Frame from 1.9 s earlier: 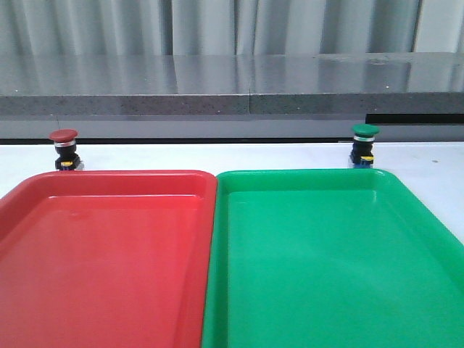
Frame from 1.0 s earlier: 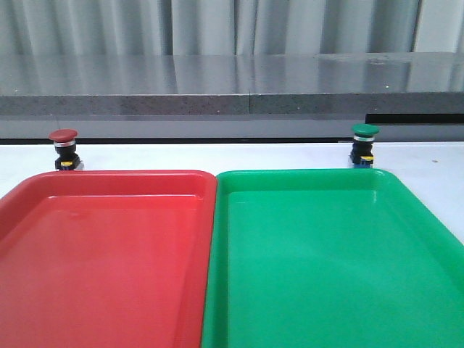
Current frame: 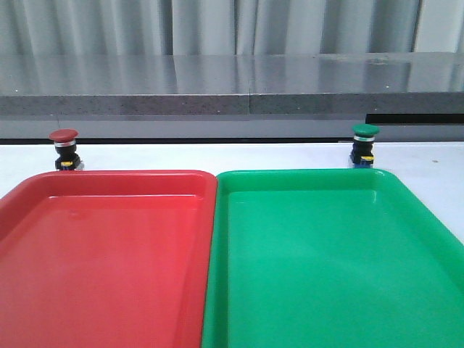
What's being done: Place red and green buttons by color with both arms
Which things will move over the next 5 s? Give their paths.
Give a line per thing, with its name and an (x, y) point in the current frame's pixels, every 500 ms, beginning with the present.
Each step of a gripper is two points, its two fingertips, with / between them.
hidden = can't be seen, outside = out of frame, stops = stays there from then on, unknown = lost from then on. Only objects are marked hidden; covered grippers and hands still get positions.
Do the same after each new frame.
red push button: (66, 152) (66, 152) (66, 152) (66, 152) (66, 152) (66, 152) (66, 152) (68, 152) (66, 138) (62, 121) (57, 104)
robot's left gripper: outside outside outside outside/(41, 64) (38, 111)/(76, 107) (52, 136)/(89, 133) (55, 144)/(91, 141) (72, 148)/(97, 146) (76, 144)/(94, 143) (64, 58)/(83, 54) (55, 91)/(78, 83)

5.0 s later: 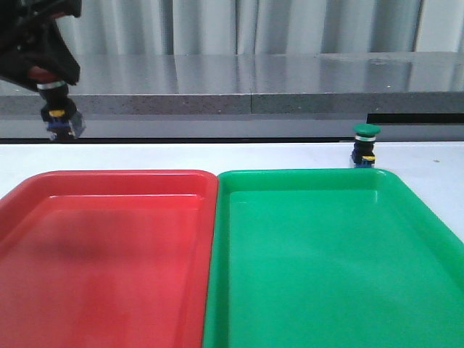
red push button: (57, 104) (76, 151) (91, 194) (91, 198) stops
robot's left gripper: (55, 91)/(78, 83) (84, 128)/(107, 121) (95, 189)/(117, 183) (95, 193)/(119, 188) (83, 185)/(130, 173) (10, 64)/(61, 50) outside outside outside outside outside

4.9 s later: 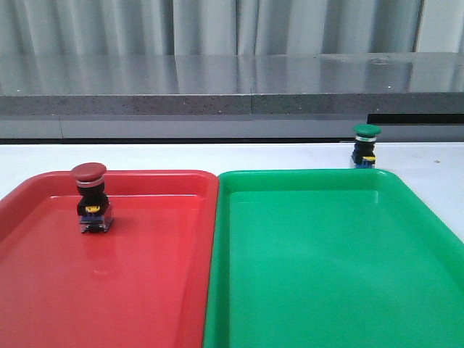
robot's right gripper: outside outside outside outside outside outside outside outside outside outside (388, 59)/(445, 62)

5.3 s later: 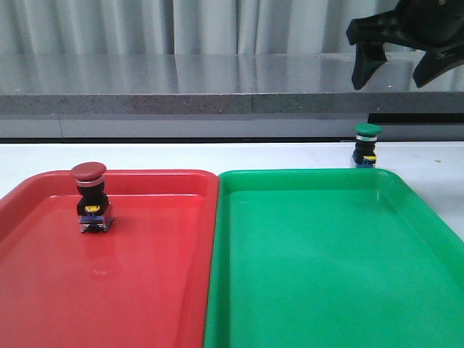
green push button: (364, 148) (364, 148) (364, 148) (365, 146) (365, 144) (364, 86) (347, 107) (340, 167) (334, 192) (331, 196) (331, 196)
robot's right gripper: (359, 85)/(408, 85) (345, 113)/(388, 112) (343, 141)/(385, 140) (341, 137)/(381, 136) (349, 134)/(373, 133) (347, 71)/(373, 70) (326, 88)/(356, 87) (318, 151)/(349, 150) (311, 179)/(341, 178) (303, 190)/(348, 189) (298, 155)/(351, 156)

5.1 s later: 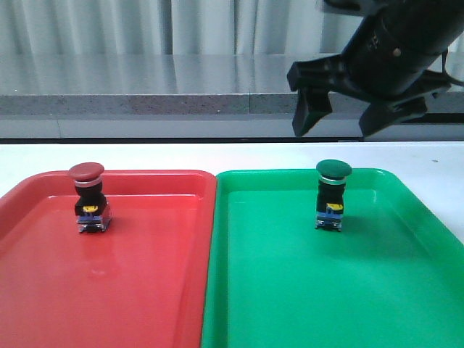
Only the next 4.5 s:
robot's right gripper: (298, 134)/(350, 135) (358, 37)/(417, 37) outside outside outside outside outside outside outside outside

